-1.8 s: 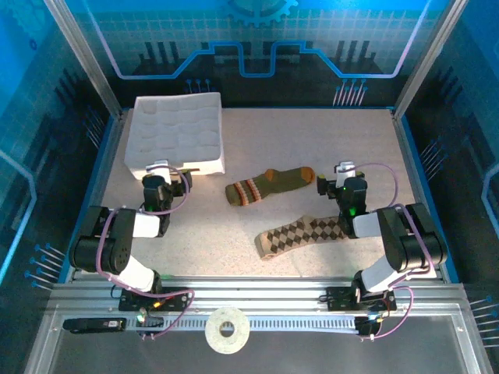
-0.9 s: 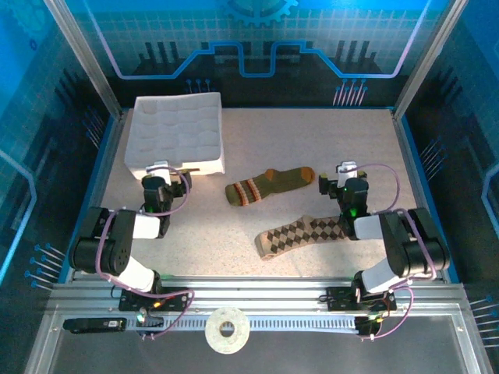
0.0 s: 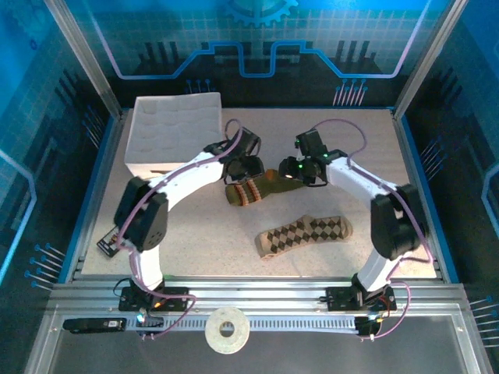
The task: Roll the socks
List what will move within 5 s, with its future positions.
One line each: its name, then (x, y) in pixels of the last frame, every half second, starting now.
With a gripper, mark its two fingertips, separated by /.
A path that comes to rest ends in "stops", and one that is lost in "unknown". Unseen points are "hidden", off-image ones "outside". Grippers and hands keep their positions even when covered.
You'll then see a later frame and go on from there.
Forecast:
green sock with orange toe and stripes: (269, 185) (256, 192) (243, 201) (242, 203) (242, 203) (241, 205) stops
robot's left gripper: (249, 174)/(258, 172) (233, 207)/(239, 205) (225, 234)/(230, 229) (204, 218)/(208, 211) (198, 220)/(203, 214) (187, 222)/(192, 215) (190, 232)/(195, 225) (211, 235)/(216, 229) (223, 231)/(227, 226) (220, 234)/(222, 231) (219, 234)/(222, 231)
robot's right gripper: (282, 172)/(293, 175) (270, 181)/(281, 184) (244, 192)/(260, 190) (238, 228)/(250, 211) (223, 246)/(230, 227) (220, 235)/(220, 234) (224, 241)/(225, 240) (234, 240)/(234, 240) (233, 239)/(233, 239) (240, 254)/(246, 236) (232, 249)/(231, 238)

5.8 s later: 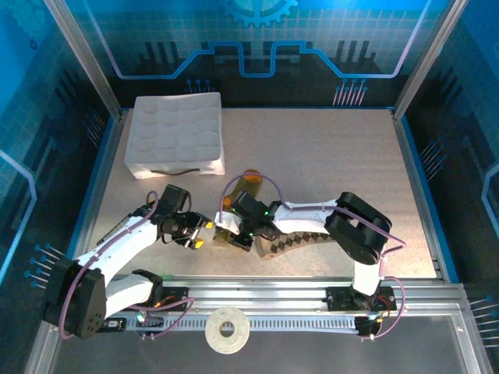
robot's left gripper: (202, 240)/(210, 227) (215, 240)/(222, 227) (218, 242)/(222, 236) (218, 242)/(218, 241) (217, 242)/(217, 241) (214, 240)/(216, 236) (208, 237)/(214, 222) (217, 234)/(222, 225) (220, 230)/(220, 230) (213, 242)/(214, 242) (213, 242)/(213, 241)
robot's right gripper: (230, 241)/(231, 241) (230, 239)/(231, 239) (231, 240)/(231, 239) (236, 255)/(238, 239) (230, 248)/(231, 236) (229, 237)/(230, 236) (230, 229)/(231, 229) (231, 229)/(231, 229) (233, 234)/(237, 229) (229, 257)/(228, 239) (225, 242)/(225, 242)

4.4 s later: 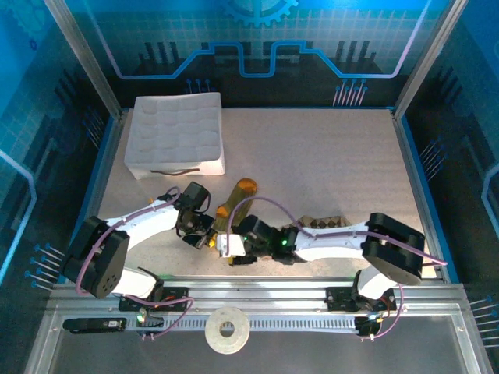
green sock with orange toe and stripes: (234, 212) (233, 211) (231, 209) (230, 210) (230, 214) (231, 218) (229, 217) stops
robot's left gripper: (213, 242)/(214, 241) (213, 242)/(214, 241) (199, 234)/(207, 215) (210, 240)/(218, 225) (215, 238)/(215, 238) (212, 245)/(213, 244) (211, 244)/(211, 243) (200, 237)/(208, 218) (208, 242)/(214, 229) (210, 244)/(211, 243) (209, 246)/(210, 245)
robot's right gripper: (230, 255)/(230, 236) (226, 245)/(225, 240) (229, 237)/(229, 237) (228, 235)/(229, 235) (231, 239)/(232, 239) (234, 260)/(235, 241) (226, 243)/(226, 241) (224, 239)/(224, 238) (225, 240)/(225, 240) (231, 251)/(234, 239) (223, 252)/(222, 236)

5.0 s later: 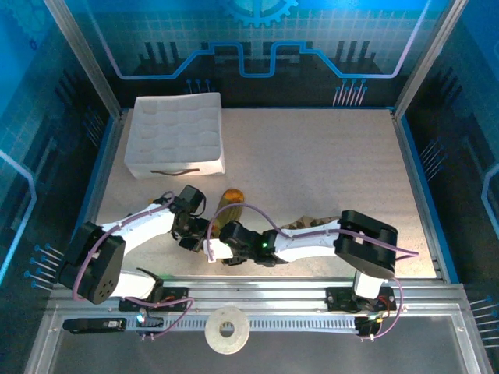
robot's left gripper: (209, 246)/(210, 245) (208, 245)/(209, 243) (196, 244)/(203, 224) (203, 247)/(209, 233) (201, 248)/(209, 232) (209, 245)/(214, 231) (215, 241)/(215, 240) (214, 244)/(214, 243) (213, 242)/(214, 242) (197, 244)/(204, 222) (206, 244)/(213, 230)
robot's right gripper: (223, 252)/(222, 236) (222, 244)/(222, 244) (222, 240)/(222, 239) (223, 239)/(223, 239) (223, 240)/(223, 239) (223, 240)/(223, 239) (228, 244)/(230, 238) (228, 252)/(227, 236) (225, 242)/(225, 241) (225, 239)/(225, 239) (224, 237)/(224, 237)

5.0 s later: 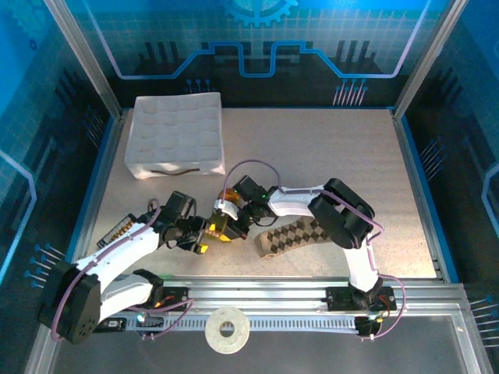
green sock with orange toe and stripes: (223, 216) (224, 216) (225, 217) (224, 217) (223, 216) (225, 216) (227, 218) (225, 227) (225, 229) (224, 228) (221, 223)
robot's left gripper: (206, 245)/(213, 230) (213, 241)/(216, 236) (213, 241)/(216, 236) (206, 243)/(213, 230) (197, 240)/(204, 218) (206, 238)/(213, 223) (215, 239)/(219, 232) (210, 247)/(211, 245) (210, 247)/(211, 245) (210, 246)/(211, 244) (194, 238)/(201, 218)
robot's right gripper: (224, 237)/(224, 237) (231, 242)/(233, 234) (226, 250)/(226, 234) (218, 237)/(218, 236) (222, 235)/(222, 235) (226, 234)/(226, 234) (229, 237)/(229, 237) (238, 251)/(240, 236) (225, 259)/(226, 243) (224, 246)/(224, 246) (225, 241)/(225, 240)

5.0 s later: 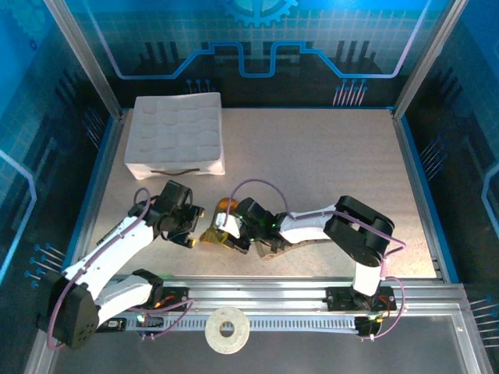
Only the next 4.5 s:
robot's left gripper: (194, 238)/(201, 218) (208, 242)/(215, 229) (216, 241)/(220, 233) (217, 240)/(222, 233) (218, 239)/(223, 231) (207, 236)/(216, 211) (205, 234)/(212, 213) (213, 232)/(218, 219) (213, 231)/(214, 229) (211, 236)/(212, 233)
robot's right gripper: (225, 241)/(225, 240) (224, 238)/(224, 237) (231, 242)/(233, 234) (231, 253)/(233, 236) (229, 237)/(229, 231) (227, 230)/(227, 230) (226, 228)/(226, 228) (228, 226)/(228, 226) (237, 251)/(241, 236) (226, 249)/(225, 231)

